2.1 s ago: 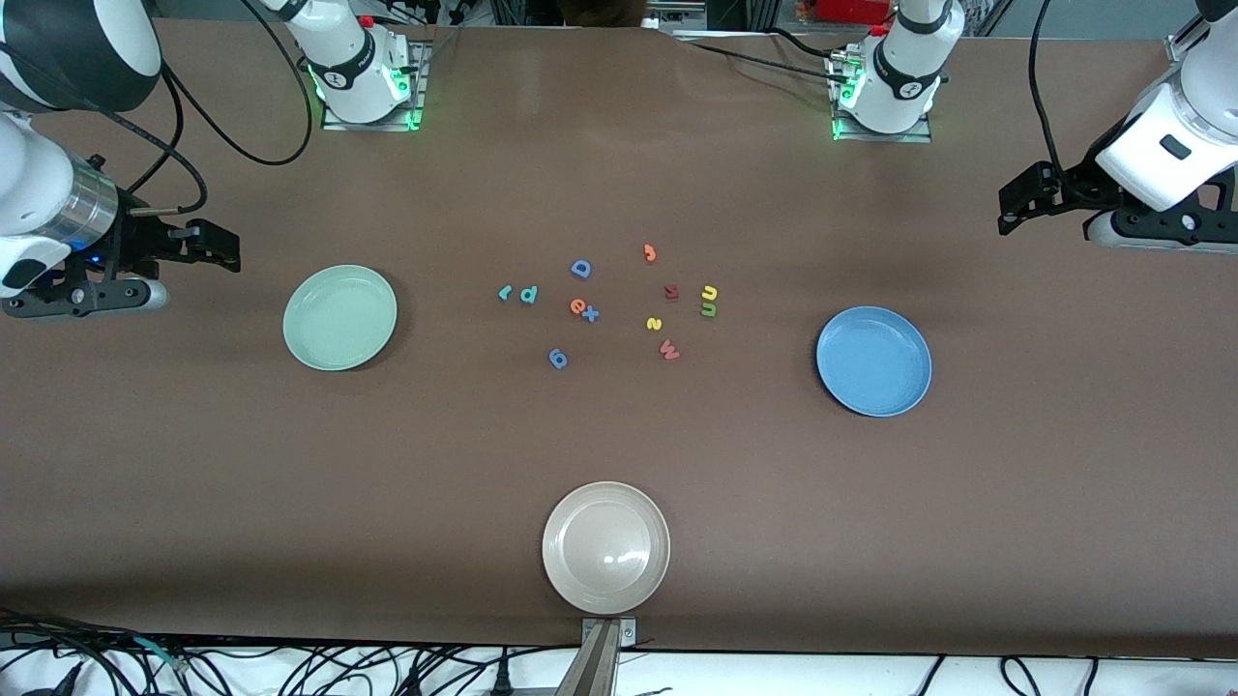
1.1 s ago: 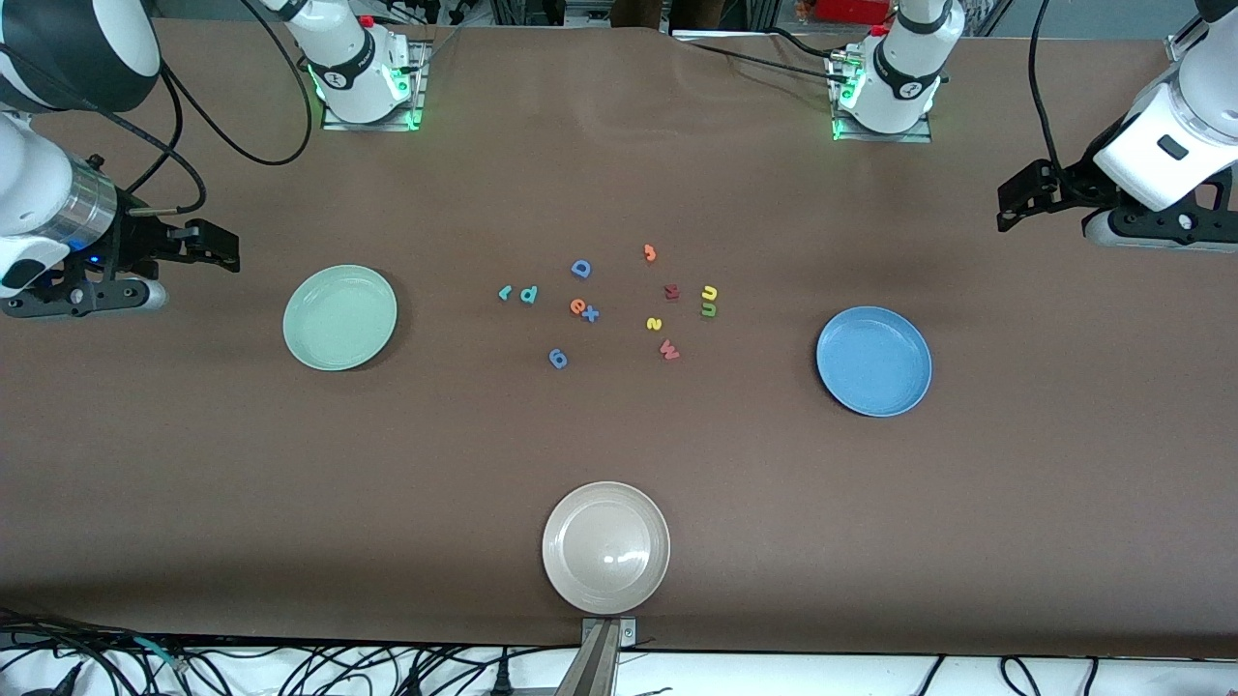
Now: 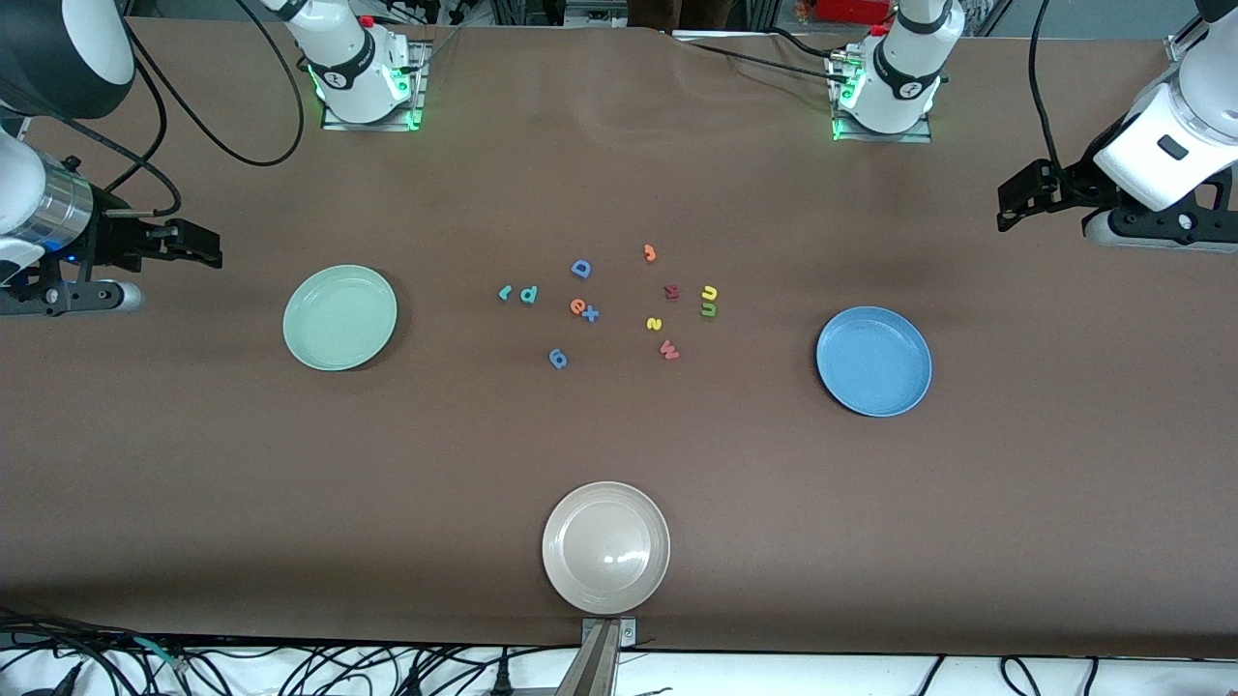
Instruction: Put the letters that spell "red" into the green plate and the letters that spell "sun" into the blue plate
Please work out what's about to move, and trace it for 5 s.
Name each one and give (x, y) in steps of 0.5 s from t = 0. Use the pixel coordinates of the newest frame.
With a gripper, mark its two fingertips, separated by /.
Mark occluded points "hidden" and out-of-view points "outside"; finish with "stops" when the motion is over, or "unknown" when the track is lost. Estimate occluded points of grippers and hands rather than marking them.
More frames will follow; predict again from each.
robot's left gripper: (1002, 223)/(1080, 228) (1002, 223)/(1080, 228) (1002, 223)/(1080, 228) (1003, 223)/(1081, 228) (1000, 223)/(1077, 228) (928, 250)/(995, 259) (809, 300)/(867, 307) (745, 290)/(798, 291) (718, 286)/(768, 288) (699, 288)/(745, 291) (694, 286)/(738, 290)
robot's right gripper: (144, 265)/(218, 262) (189, 260)/(257, 261) (322, 247)/(386, 261) (401, 279)/(456, 295) (440, 267)/(491, 280) (464, 273)/(509, 285) (476, 279)/(518, 291) (475, 282)/(515, 294) (481, 284)/(511, 293) (487, 284)/(516, 294) (499, 289)/(507, 292)

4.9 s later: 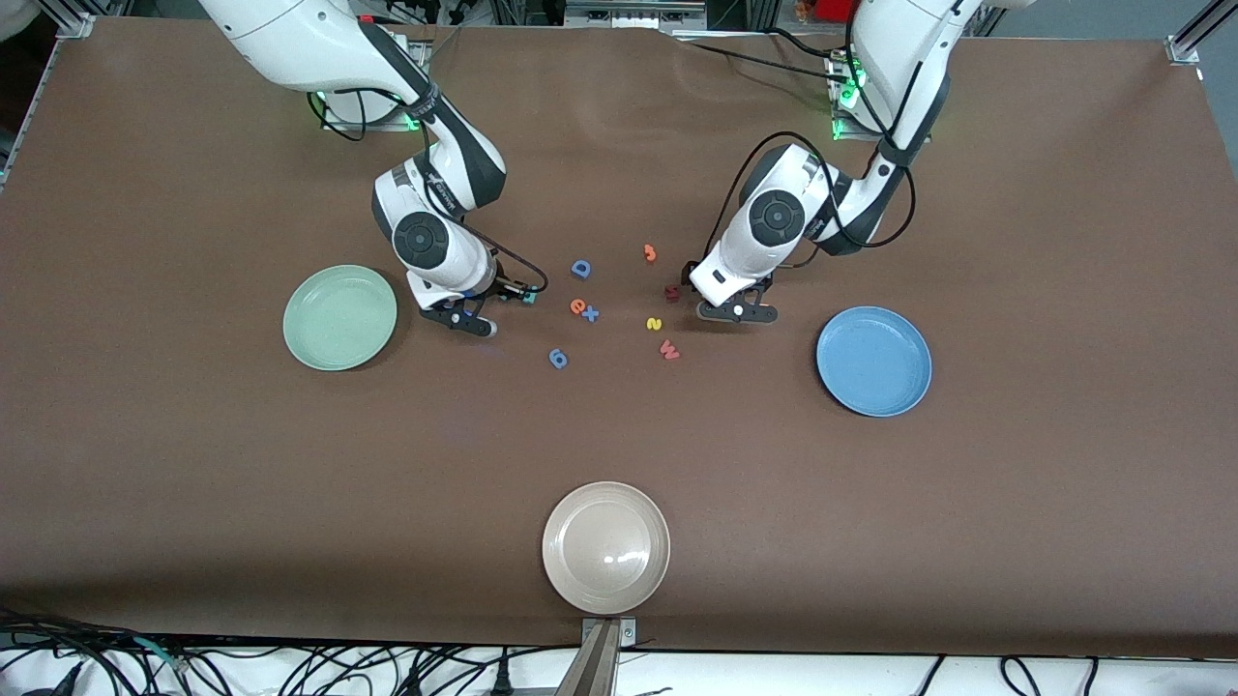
robot's left gripper: (694, 286)/(738, 290) (696, 286)/(731, 290) (700, 288)/(716, 289) (704, 290)/(718, 291) (731, 291)/(742, 291) (806, 308)/(818, 309) (882, 326)/(896, 329) (866, 324)/(901, 330) (808, 315)/(859, 319) (717, 298)/(769, 295) (697, 311)/(744, 308)
robot's right gripper: (496, 288)/(510, 293) (498, 291)/(504, 293) (431, 272)/(439, 275) (299, 274)/(307, 275) (301, 289)/(308, 290) (307, 293)/(313, 294) (303, 296)/(318, 297) (289, 292)/(319, 293) (307, 283)/(349, 291) (411, 263)/(462, 283) (484, 277)/(529, 298)

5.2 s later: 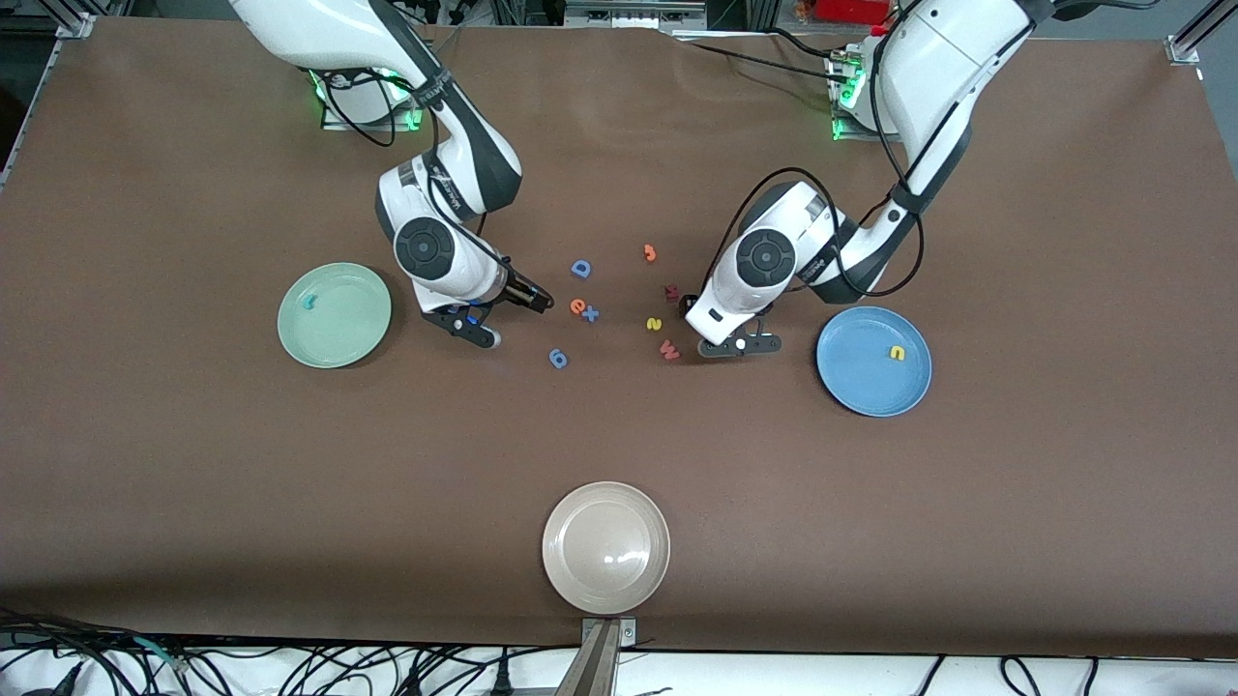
robot's left gripper: (695, 314)/(741, 311) (691, 306)/(736, 304) (698, 306)/(732, 305) (697, 309)/(726, 308) (704, 311)/(718, 310) (748, 312)/(763, 311) (836, 328)/(851, 331) (844, 328)/(868, 332) (827, 324)/(879, 333) (741, 313)/(793, 313) (654, 307)/(704, 305)
robot's right gripper: (492, 282)/(535, 302) (507, 281)/(547, 300) (510, 286)/(537, 300) (519, 291)/(530, 297) (467, 283)/(480, 289) (355, 273)/(371, 278) (313, 290)/(328, 293) (324, 302)/(338, 304) (315, 302)/(346, 306) (307, 298)/(360, 299) (362, 305)/(415, 288)

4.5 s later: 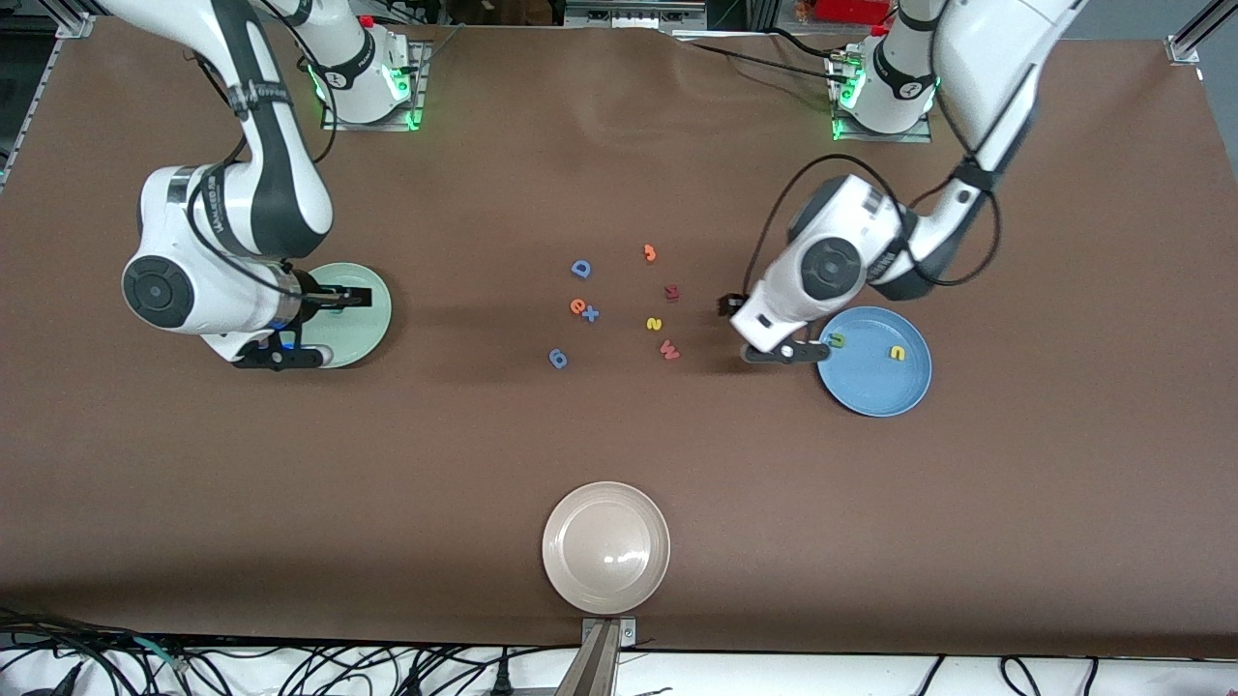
robot's left gripper: (732, 311)/(783, 311) (652, 308)/(701, 307) (639, 324)/(684, 323) (637, 320)/(680, 319) (647, 321)/(661, 321) (672, 328)/(686, 327) (742, 337)/(758, 338) (826, 361)/(842, 366) (854, 359)/(869, 364) (850, 353)/(886, 366) (839, 347)/(891, 364)
robot's right gripper: (310, 298)/(364, 298) (368, 308)/(420, 288) (429, 340)/(470, 300) (490, 340)/(526, 298) (530, 316)/(559, 273) (551, 316)/(578, 274) (568, 322)/(593, 282) (574, 316)/(590, 291) (571, 313)/(586, 289) stops

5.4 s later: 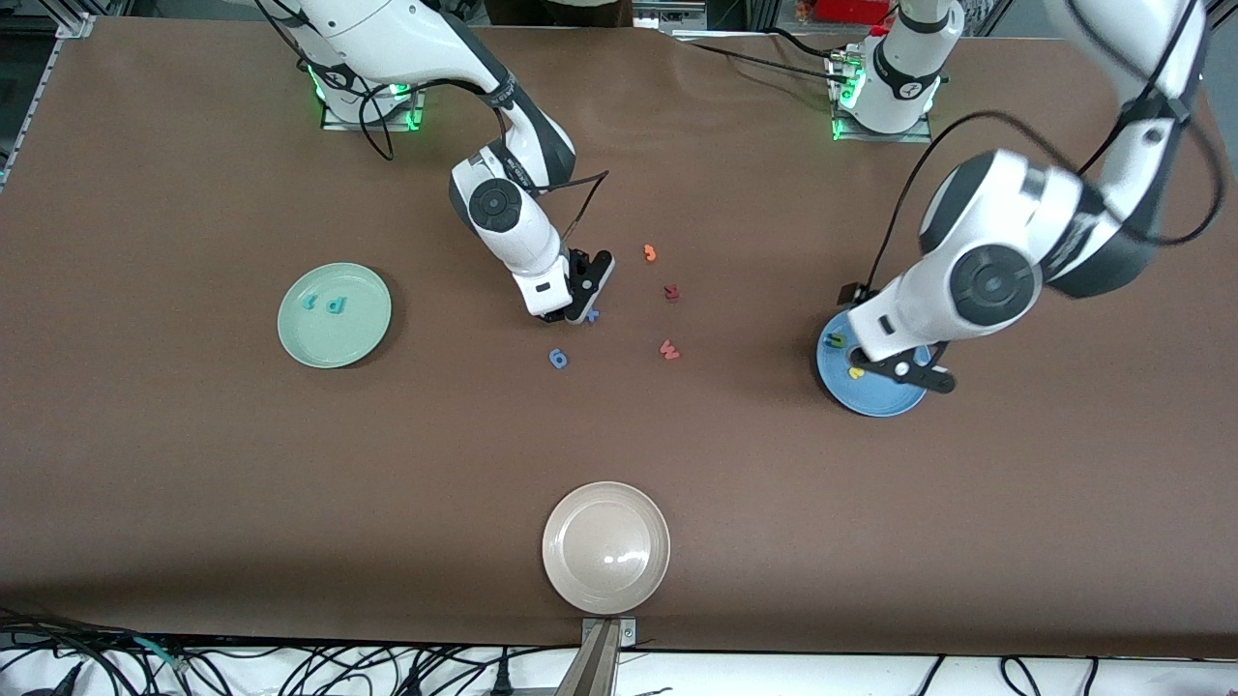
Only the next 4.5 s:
orange letter e: hidden hidden hidden (346, 304) (369, 304) stops
robot's left gripper: (855, 306)/(915, 324) (923, 272)/(998, 286) (979, 268)/(1057, 285) (977, 243)/(1053, 258) (965, 236)/(1040, 252) (965, 236)/(1040, 251) (966, 233)/(1041, 249) stops
robot's right gripper: (574, 311)/(581, 299) (536, 314)/(544, 302) (358, 320)/(372, 311) (330, 292)/(335, 292) (336, 289)/(348, 288) (236, 286)/(282, 286) (131, 274)/(199, 276) (77, 228)/(150, 227) (39, 202)/(124, 206) (51, 230)/(135, 233)

